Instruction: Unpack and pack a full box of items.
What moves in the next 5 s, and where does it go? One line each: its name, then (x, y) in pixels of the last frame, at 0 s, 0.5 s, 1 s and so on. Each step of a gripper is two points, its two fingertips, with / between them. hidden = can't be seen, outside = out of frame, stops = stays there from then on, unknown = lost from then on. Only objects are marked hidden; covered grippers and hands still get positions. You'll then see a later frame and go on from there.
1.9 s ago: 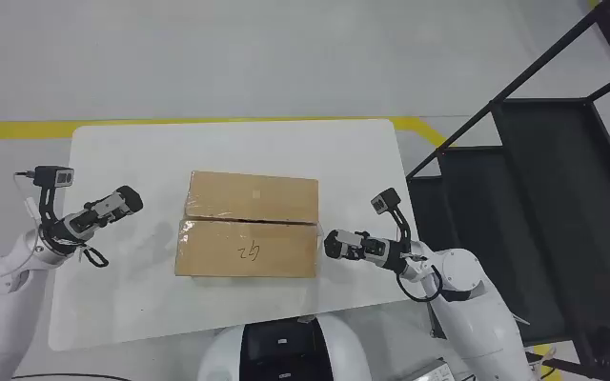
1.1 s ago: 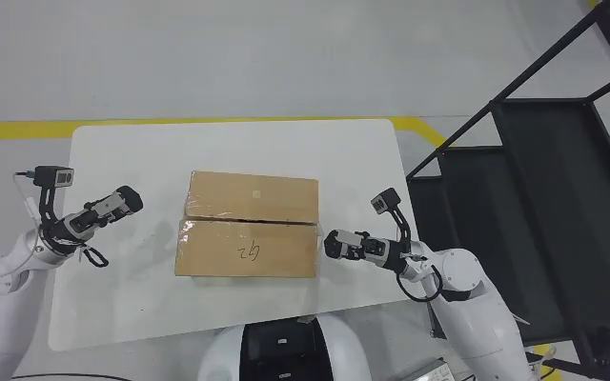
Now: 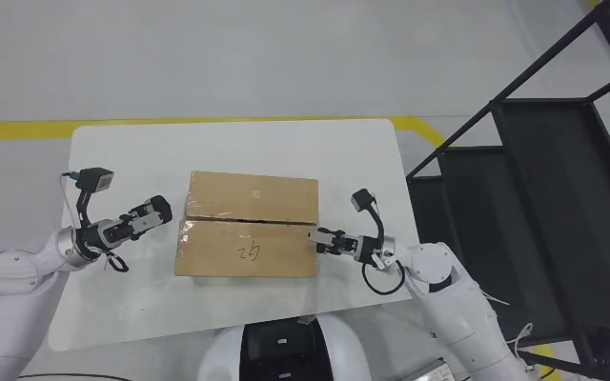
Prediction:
robot's left gripper: (174, 204)/(158, 220) (174, 204)/(158, 220) (187, 215)/(175, 230) (195, 219)/(188, 223) (198, 233)/(187, 237) (205, 204)/(191, 200) (212, 159)/(212, 144) (210, 153)/(212, 136) (214, 146)/(229, 132) (208, 150)/(232, 139) (195, 129)/(210, 114)
robot's right gripper: (309, 234)/(313, 238) (325, 249)/(309, 252) (281, 326)/(285, 316) (275, 338)/(281, 324) (275, 342)/(281, 327) (278, 337)/(283, 324) (266, 349)/(283, 328) (259, 343)/(280, 322) (253, 345)/(276, 327) (254, 317)/(279, 300) (250, 316)/(274, 299)

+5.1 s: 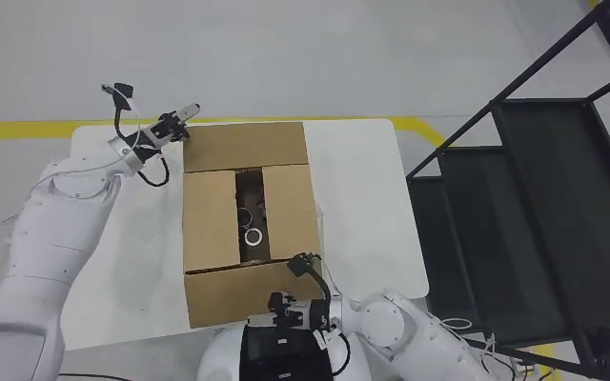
robot's left gripper: (188, 124)/(198, 107) (153, 172)/(126, 156) (159, 213)/(126, 207) (172, 213)/(141, 212) (157, 201)/(119, 202) (134, 187)/(62, 197) (138, 215)/(126, 196) (169, 227)/(170, 207) (155, 198)/(144, 187) (242, 207)/(247, 206) (262, 206)/(277, 205)
robot's right gripper: (248, 321)/(271, 303) (233, 266)/(264, 261) (222, 252)/(258, 250) (213, 247)/(250, 246) (188, 245)/(219, 242) (120, 277)/(160, 258) (105, 285)/(155, 257) (205, 248)/(242, 237) (246, 246)/(274, 239) (279, 256)/(295, 248) (287, 259)/(301, 251)

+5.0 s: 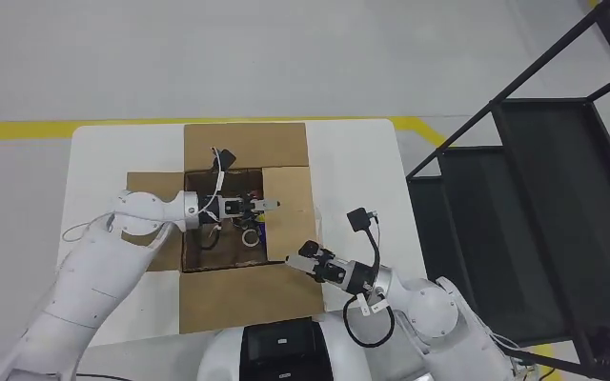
robot's left gripper: (262, 206)/(277, 205) (268, 201)/(285, 196) (291, 180)/(291, 173) (313, 191)/(313, 184) (256, 192)/(251, 204) (193, 207)/(174, 217) (192, 214)/(168, 225) stops
robot's right gripper: (287, 259)/(301, 251) (264, 273)/(281, 262) (249, 299)/(271, 275) (301, 235)/(338, 237) (319, 229)/(352, 244) (294, 219)/(335, 218) (233, 236)/(285, 216) (234, 235)/(285, 212) (238, 231)/(286, 205) (252, 236)/(292, 213) (254, 237)/(295, 214)

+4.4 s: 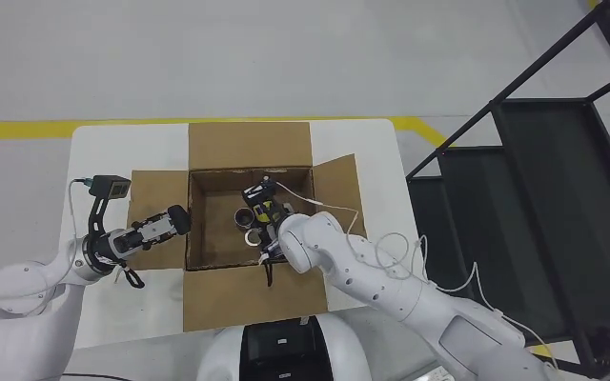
blue spray can with red cap: (270, 226) (269, 226) (269, 226) (269, 225) (271, 220) (277, 202) (291, 196) (305, 190) (423, 160) (417, 172) (412, 178)
robot's right gripper: (250, 233)/(290, 210) (256, 237)/(295, 215) (248, 234)/(291, 211) (253, 229)/(280, 214) (256, 222)/(283, 208) (257, 206)/(288, 192) (283, 192)/(315, 176) (285, 192)/(317, 176) (403, 155)/(435, 150) (398, 167)/(430, 164) (395, 170)/(425, 168)

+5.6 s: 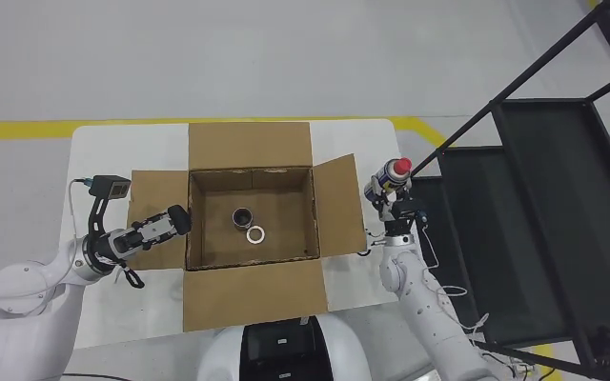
robot's right gripper: (372, 175)/(401, 172) (371, 171)/(398, 171) (365, 169)/(392, 170) (359, 174)/(396, 175) (369, 169)/(421, 170) (378, 158)/(449, 148) (286, 203)/(341, 164) (270, 208)/(323, 170) (224, 240)/(266, 203) (219, 238)/(258, 203) (222, 232)/(256, 202)

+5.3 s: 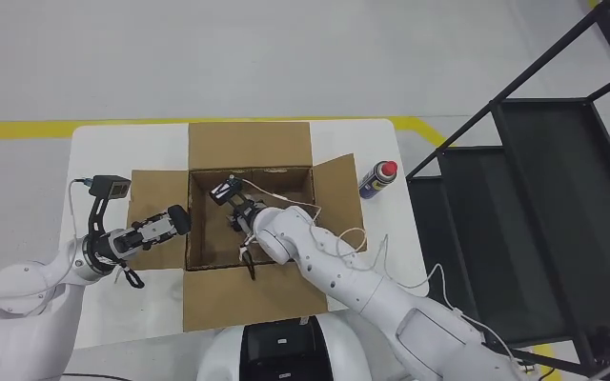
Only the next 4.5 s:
metal cylinder: (240, 218) (244, 210) (261, 205) (307, 202) (372, 204) (395, 226) (380, 238) (377, 231) (377, 226) (377, 226)
robot's right gripper: (229, 216)/(244, 203) (241, 211)/(257, 199) (244, 203)/(260, 187) (296, 204)/(314, 186) (377, 193)/(397, 180) (391, 224)/(409, 216) (368, 233)/(385, 226) (372, 224)/(389, 219) (370, 221)/(386, 217) (362, 223)/(401, 216)

